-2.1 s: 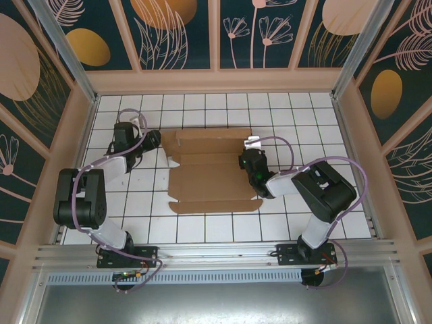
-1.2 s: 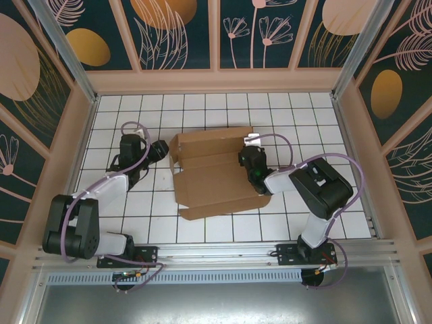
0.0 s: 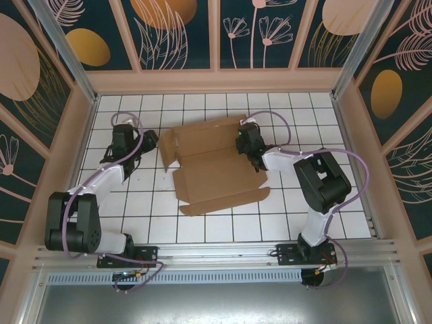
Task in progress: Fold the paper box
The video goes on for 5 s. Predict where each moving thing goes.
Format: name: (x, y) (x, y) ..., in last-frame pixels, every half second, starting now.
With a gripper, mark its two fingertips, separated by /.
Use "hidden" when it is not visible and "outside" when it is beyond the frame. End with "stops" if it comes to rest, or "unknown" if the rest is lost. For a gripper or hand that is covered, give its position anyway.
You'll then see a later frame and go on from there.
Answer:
brown cardboard box: (214, 165) (211, 159) (214, 161) (212, 164) (208, 169) (206, 172) (206, 174) (204, 178) stops
robot's left gripper: (143, 140)/(153, 135) (140, 144)/(151, 139) (158, 145)/(167, 142) (160, 146)/(171, 143) (160, 145)/(172, 144) (157, 149)/(169, 147) (161, 152)/(171, 151) (168, 153)/(176, 152) (163, 156)/(174, 154) (148, 149)/(162, 147) (150, 153)/(161, 153)
robot's right gripper: (245, 139)/(248, 138) (242, 137)/(245, 136) (242, 137)/(245, 136) (241, 139)/(243, 139) (243, 149)/(245, 148) (245, 152)/(247, 152) (244, 153)/(247, 153) (245, 159)/(247, 158) stops

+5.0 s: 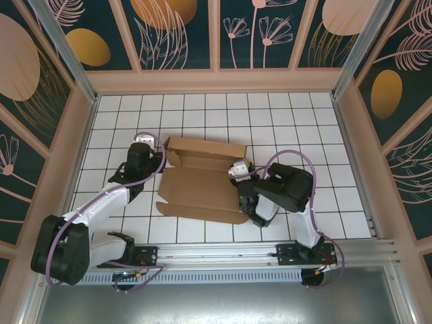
robot's left gripper: (150, 153)/(161, 153) (160, 154)/(173, 158) (163, 145)/(174, 150) (169, 142)/(175, 145) (168, 141)/(176, 143) (171, 144)/(178, 145) (173, 144)/(174, 144) (171, 145)/(172, 145) (170, 144)/(171, 144) (169, 153)/(175, 152) (169, 149)/(179, 148)
robot's right gripper: (245, 161)/(247, 160) (245, 160)/(247, 160) (243, 159)/(245, 158) (242, 158)/(245, 158) (239, 158)/(242, 157) (242, 156)/(244, 155) (243, 153)/(245, 153) (243, 150)/(244, 149) (242, 149)/(244, 149) (246, 154)/(250, 153) (242, 153)/(260, 150)

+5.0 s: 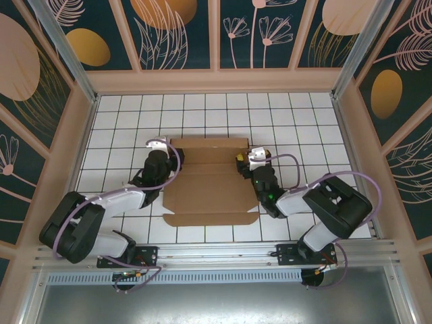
brown cardboard box: (211, 183) (211, 183) (211, 183) (211, 183) (211, 183) (211, 183) (211, 183) (211, 178) (212, 162) (214, 145) (221, 146)
robot's left gripper: (169, 149)/(179, 148) (160, 153)/(170, 151) (156, 134)/(172, 128) (159, 148)/(171, 142) (155, 134)/(169, 128) (154, 131)/(169, 128) (152, 132)/(168, 130) (149, 132)/(165, 129) (120, 123)/(139, 117) (120, 127)/(138, 121) (119, 129)/(138, 123)
robot's right gripper: (242, 154)/(260, 150) (243, 153)/(263, 147) (244, 132)/(264, 131) (244, 141)/(260, 140) (244, 130)/(257, 128) (235, 130)/(235, 130) (237, 141)/(238, 141) (241, 133)/(241, 133) (256, 145)/(259, 146) (237, 136)/(251, 138) (234, 144)/(241, 145)

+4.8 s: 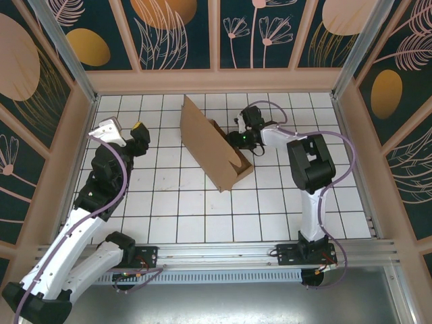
brown cardboard box: (214, 145) (231, 146) (219, 148) (221, 144) (220, 144) (220, 133) (220, 133) (220, 134) (221, 132) (221, 130) (224, 130)
robot's right gripper: (227, 144)/(239, 144) (248, 151)/(252, 155) (234, 153)/(248, 158) (239, 130)/(252, 125) (243, 133)/(248, 131) (254, 151)/(257, 150) (248, 148)/(261, 147) (251, 145)/(260, 145) (256, 145)/(257, 144) (257, 142)/(258, 141) (255, 147)/(265, 144)

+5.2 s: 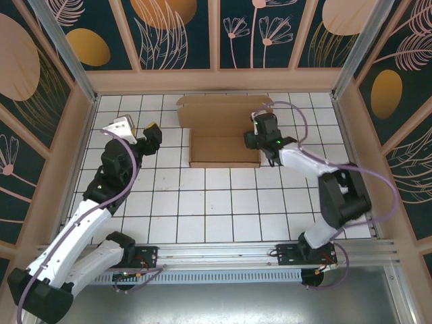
brown cardboard box: (225, 130) (225, 130) (225, 130) (225, 130) (223, 131) (215, 135) (212, 136) (229, 134) (217, 136) stops
robot's left gripper: (134, 128)/(153, 124) (138, 117)/(160, 111) (131, 111)/(146, 102) (159, 100)/(170, 95) (175, 107)/(180, 101) (178, 116)/(182, 110) (178, 118)/(183, 112) (159, 116)/(169, 110) (154, 119)/(169, 124) (167, 103)/(180, 111) (177, 109)/(178, 109)
robot's right gripper: (249, 136)/(262, 134) (255, 123)/(269, 117) (266, 121)/(278, 110) (264, 119)/(271, 111) (262, 117)/(262, 117) (250, 118)/(251, 118) (241, 114)/(242, 114) (271, 120)/(271, 120) (256, 128)/(257, 128) (255, 129)/(256, 129) (253, 128)/(253, 128)

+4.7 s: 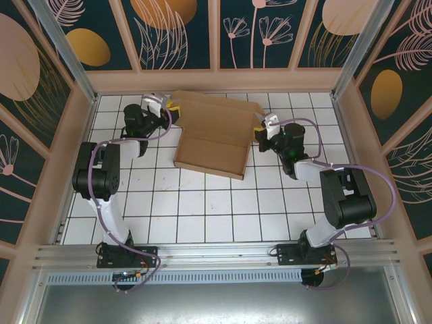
brown cardboard box: (216, 134) (214, 134) (213, 140) (210, 146) (207, 152) (205, 157) (203, 163) (202, 164) (202, 162) stops
robot's left gripper: (174, 104)/(179, 107) (177, 114)/(177, 115) (174, 125)/(174, 125) (172, 129)/(174, 129) (169, 137)/(172, 136) (169, 142)/(172, 141) (166, 148)/(169, 147) (165, 162)/(168, 160) stops
robot's right gripper: (255, 128)/(255, 128) (252, 125)/(252, 125) (249, 125)/(249, 125) (247, 133)/(247, 133) (243, 139)/(243, 139) (240, 145)/(244, 145) (233, 149)/(239, 148) (235, 163)/(240, 162) (233, 163)/(244, 160) (242, 165)/(265, 165) (246, 170)/(265, 171)

